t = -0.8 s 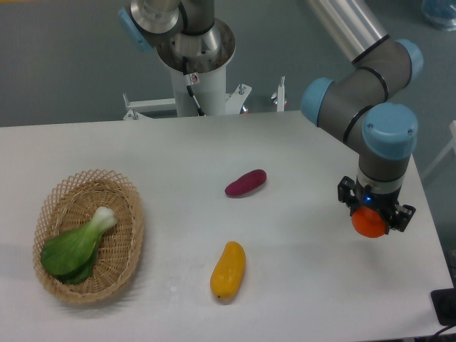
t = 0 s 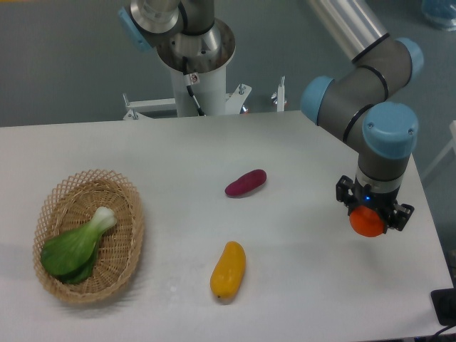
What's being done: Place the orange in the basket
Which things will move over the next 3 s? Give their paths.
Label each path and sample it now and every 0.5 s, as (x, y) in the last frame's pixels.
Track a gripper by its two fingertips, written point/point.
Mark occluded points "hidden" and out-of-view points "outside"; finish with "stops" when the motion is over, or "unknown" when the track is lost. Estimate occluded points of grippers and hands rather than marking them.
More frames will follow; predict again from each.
orange: (368, 220) (318, 237) (237, 245) (154, 243) (112, 238) (114, 245) (117, 249)
gripper: (384, 228)/(356, 214) (347, 247)/(319, 234) (254, 255)/(230, 238) (158, 254)/(139, 236) (120, 252)/(104, 230) (109, 258)/(85, 231) (226, 252)/(188, 236)

